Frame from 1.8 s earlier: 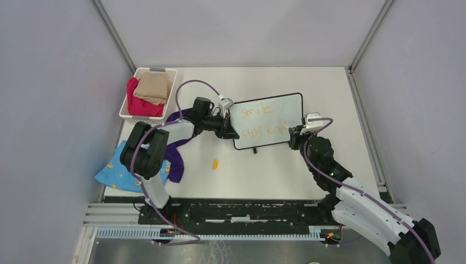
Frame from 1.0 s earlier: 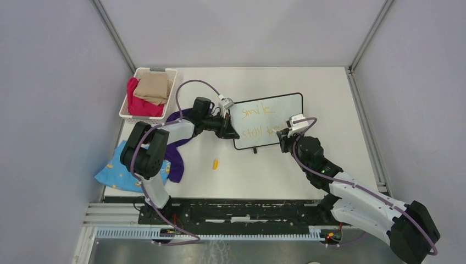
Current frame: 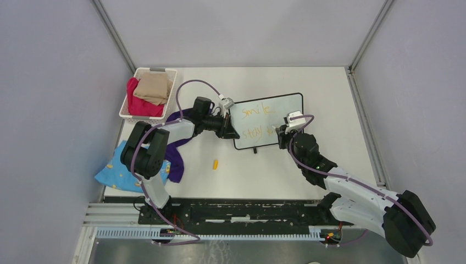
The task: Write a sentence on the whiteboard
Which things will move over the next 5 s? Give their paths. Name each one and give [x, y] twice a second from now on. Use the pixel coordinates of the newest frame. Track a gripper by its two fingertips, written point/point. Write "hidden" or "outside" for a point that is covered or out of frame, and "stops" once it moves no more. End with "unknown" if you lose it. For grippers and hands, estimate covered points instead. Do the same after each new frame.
white marker: [279, 131] [279, 131] [280, 131] [282, 131] [293, 133] [300, 138] stops
robot's right gripper: [278, 128]/[279, 127] [278, 128]/[280, 127] [279, 129]/[280, 128] [279, 130]/[281, 129] [291, 127]/[293, 126] [299, 136]/[301, 136] stops

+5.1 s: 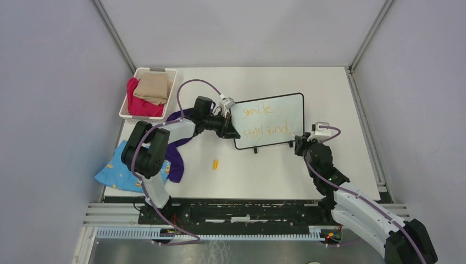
black-framed whiteboard: [267, 121] [268, 121] [268, 121] [270, 119] [272, 117] [272, 117] [272, 116] [273, 115] [274, 113] [276, 111] [278, 109]
robot's left gripper: [239, 137]/[240, 138] [239, 137]/[240, 137] [235, 134]/[239, 138] [223, 136]/[236, 144] [216, 137]/[230, 145] [218, 138]/[231, 145] [226, 135]/[238, 142] [230, 124]/[242, 131] [228, 114]/[243, 121] [232, 105]/[246, 112] [218, 102]/[235, 107]

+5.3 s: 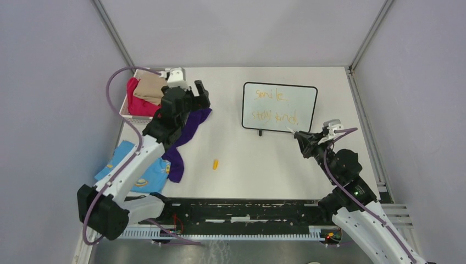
white marker: [296, 133] [289, 133] [284, 139] [282, 142] [284, 144] [286, 145] [286, 145] [286, 145] [284, 141] [271, 136] [258, 131]
orange marker cap: [216, 164] [216, 164] [216, 164] [216, 164] [216, 164] [216, 164] [216, 164] [215, 160] [215, 143] [213, 124] [210, 104]
robot's left gripper: [186, 95]/[207, 92] [189, 131]/[209, 129] [201, 141]/[220, 142] [210, 159]/[223, 161] [213, 161]/[221, 162] [213, 162]/[220, 163] [214, 162]/[218, 163] [215, 161]/[217, 162] [216, 136]/[217, 136] [220, 100]/[221, 99] [203, 81]/[203, 80]
robot's right gripper: [296, 132]/[298, 132] [283, 133]/[284, 132] [276, 139]/[278, 138] [282, 143]/[284, 142] [285, 144]/[287, 143] [285, 144]/[286, 144] [285, 144]/[287, 144] [285, 144]/[287, 143] [285, 138]/[286, 137] [262, 108]/[264, 107] [249, 127]/[251, 126]

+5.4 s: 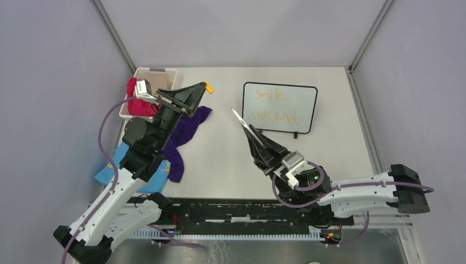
orange marker cap: [208, 88] [212, 90] [215, 92] [219, 94] stops
robot's left gripper: [205, 83]/[205, 82] [208, 86]/[208, 85] [213, 88]/[213, 87] [217, 90]/[216, 89] stops

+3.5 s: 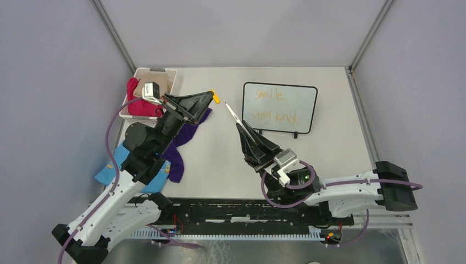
orange marker cap: [216, 97] [217, 97] [218, 97] [219, 96] [220, 97] [221, 98] [223, 100] [225, 101] stops
robot's left gripper: [213, 92]/[212, 91] [216, 92]/[216, 91] [216, 92]/[216, 91] [216, 91]/[216, 91] [216, 92]/[216, 91] [218, 93]/[217, 92] [222, 96]/[222, 95] [223, 96]/[223, 96] [224, 96]/[224, 95] [228, 95]/[228, 94] [231, 97]/[230, 96]

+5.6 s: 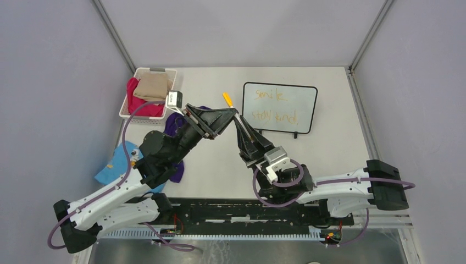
white marker: [238, 118] [250, 118] [253, 121] [253, 125] [253, 124] [255, 123] [257, 123] [259, 121] [254, 120] [251, 121] [250, 125]
orange marker cap: [227, 99] [237, 100] [239, 104] [238, 109] [239, 109] [241, 107] [244, 106] [246, 105] [239, 103] [235, 106] [234, 110]
robot's left gripper: [236, 109]/[235, 107] [234, 109]/[232, 108] [230, 98]/[229, 98] [238, 101]/[238, 101] [239, 101]/[239, 101] [243, 101]/[243, 101] [247, 100]/[247, 100] [251, 100]/[251, 100] [252, 117]/[253, 118] [242, 116]/[243, 117] [247, 116]/[249, 117]
robot's right gripper: [237, 117]/[239, 115] [249, 117]/[251, 115] [255, 122]/[257, 120] [252, 124]/[254, 122] [252, 124]/[254, 122] [255, 122]/[257, 120] [257, 121]/[259, 119] [259, 119]/[261, 118] [254, 118]/[256, 117] [252, 121]/[254, 120] [248, 126]/[250, 124]

